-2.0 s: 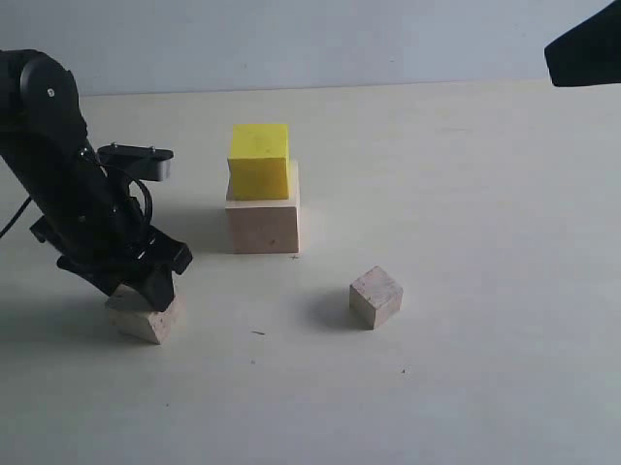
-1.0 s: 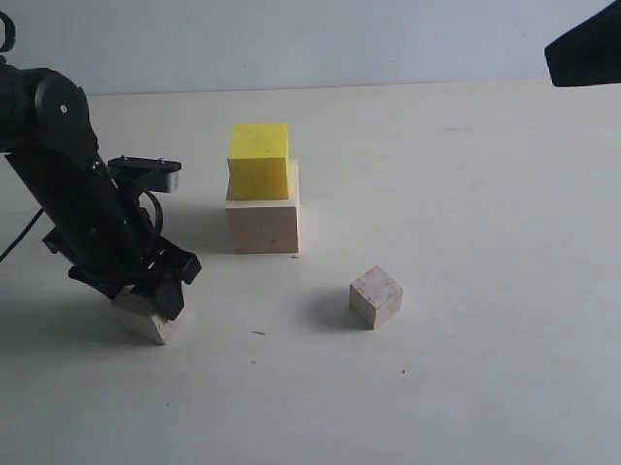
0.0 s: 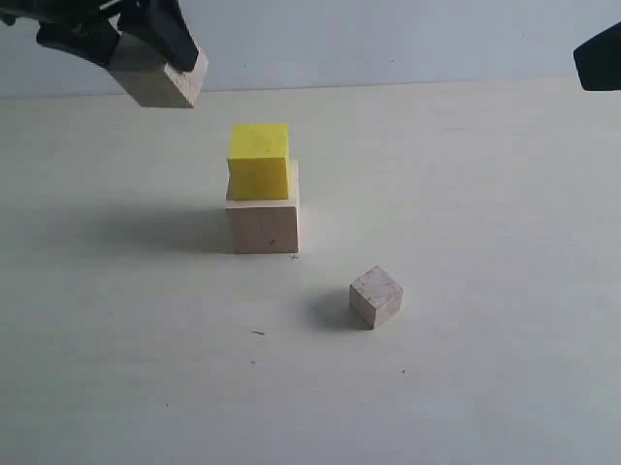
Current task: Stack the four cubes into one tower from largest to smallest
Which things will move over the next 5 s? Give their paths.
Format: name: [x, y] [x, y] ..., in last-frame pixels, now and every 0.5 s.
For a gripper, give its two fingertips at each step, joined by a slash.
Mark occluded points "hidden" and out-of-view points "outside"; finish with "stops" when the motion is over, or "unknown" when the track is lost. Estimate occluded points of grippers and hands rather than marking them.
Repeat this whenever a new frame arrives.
medium wooden cube: [158, 71] [213, 43] [230, 66] [246, 90] [263, 113] [259, 111] [254, 108] [255, 114] [255, 114] [256, 117] [257, 122]
robot's left gripper: [137, 70]/[196, 62] [189, 49]/[251, 38] [215, 93]/[271, 83] [222, 116]/[277, 106] [236, 121]/[292, 112] [223, 107]/[280, 98] [227, 116]/[283, 106] [228, 121]/[284, 111] [228, 121]/[284, 111] [228, 121]/[284, 112] [221, 122]/[291, 110]
robot's right gripper: [580, 70]/[581, 69] [575, 78]/[576, 77] [565, 83]/[566, 83] [564, 82]/[565, 82] [563, 78]/[564, 78] [568, 76]/[568, 76] [568, 76]/[569, 76] [568, 76]/[569, 76] [568, 76]/[569, 76] [570, 82]/[571, 82] [570, 82]/[571, 82]

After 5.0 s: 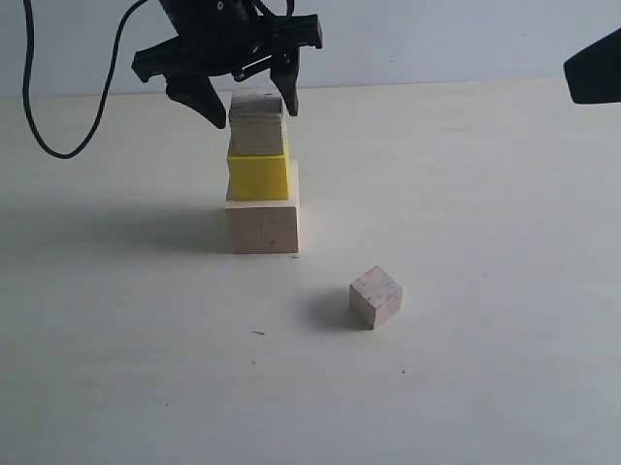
robot's left gripper: [221, 122]/[291, 110] [221, 120]/[291, 108] [211, 55]/[282, 37] outside [27, 91]/[28, 91] [24, 235]/[25, 235] [45, 229]/[46, 229] [49, 218]/[50, 218] stops
robot's right gripper: [570, 82]/[571, 82] [571, 83]/[571, 83] [571, 83]/[572, 83] [567, 88]/[567, 88] [468, 168]/[468, 168] [423, 203]/[423, 203] [368, 275]/[420, 246] [352, 298]/[399, 268] [350, 299]/[397, 269] [338, 277]/[386, 252] [342, 301]/[389, 271]

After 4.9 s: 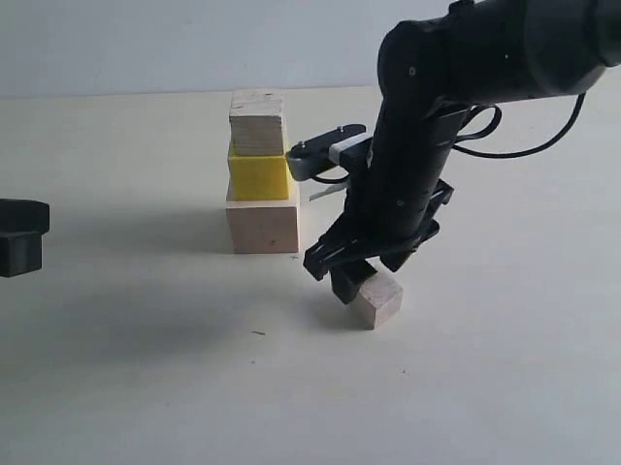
small wooden cube: [376, 297] [376, 297] [376, 297] [376, 297] [383, 287] [400, 260] [426, 219] [489, 120] [482, 118] [443, 8] [390, 15]
robot's right gripper: [340, 298]/[388, 269] [346, 294]/[392, 264] [340, 307]/[386, 279] [338, 307]/[384, 279] [345, 309]/[391, 281] [353, 308]/[386, 288] [398, 189]/[432, 168] [462, 118]/[500, 99] [453, 112]/[496, 107] outside outside

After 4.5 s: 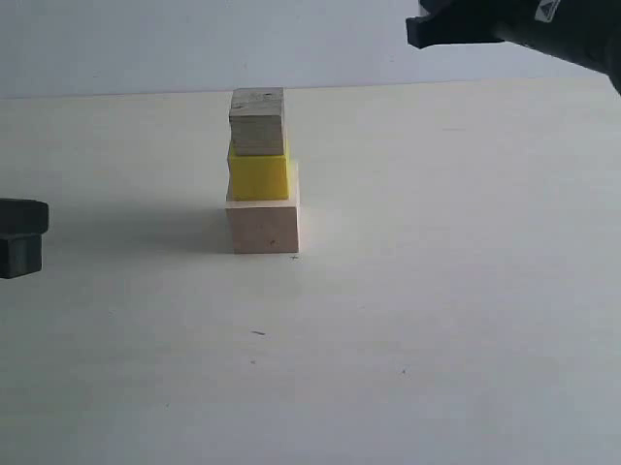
small wooden cube: [443, 8] [390, 15] [338, 23] [292, 34] [270, 42] [263, 46] [256, 49] [249, 52] [246, 59] [245, 70] [244, 74]
robot's right gripper: outside outside [321, 36]/[331, 9] [273, 15]/outside [253, 45]/[261, 15] [253, 45]/[261, 15] [232, 62]/[239, 31] [233, 57]/[242, 26] [222, 60]/[233, 29] [227, 72]/[238, 41] [224, 81]/[234, 52]

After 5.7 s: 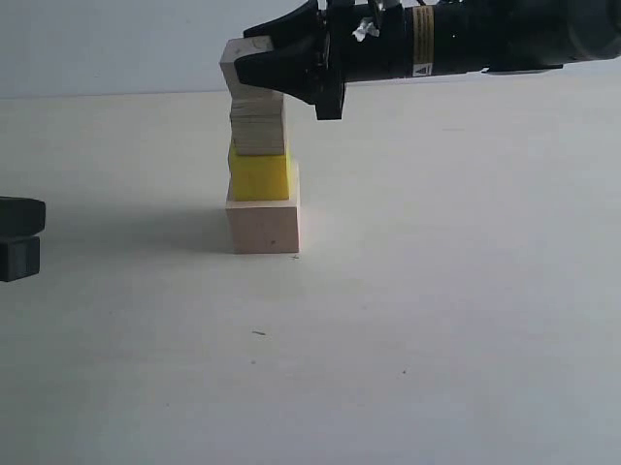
small wooden cube: [248, 68] [249, 73] [251, 77] [254, 82] stops
robot's right gripper: [233, 69]/[242, 40] [234, 77]/[243, 49] [234, 78]/[243, 51] [234, 80]/[243, 52] [231, 84]/[246, 41] [232, 84]/[246, 44] [233, 85]/[244, 50] [234, 82]/[243, 53] stops

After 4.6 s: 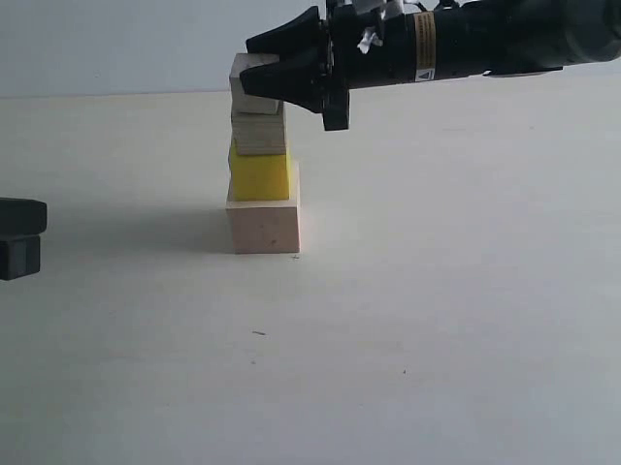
robot's left gripper: [46, 216]/[47, 216] [46, 216]/[47, 216] [46, 216]/[47, 216] [46, 216]/[47, 216] [46, 216]/[47, 216] [46, 217]/[47, 217] [46, 217]/[47, 217] [48, 214]/[48, 214] [50, 127]/[51, 127] outside outside
robot's right gripper: [238, 81]/[245, 50] [239, 83]/[245, 51] [238, 83]/[245, 49] [236, 86]/[246, 39] [240, 98]/[249, 51] [251, 94]/[260, 47] [253, 49]/[263, 1] outside outside outside outside

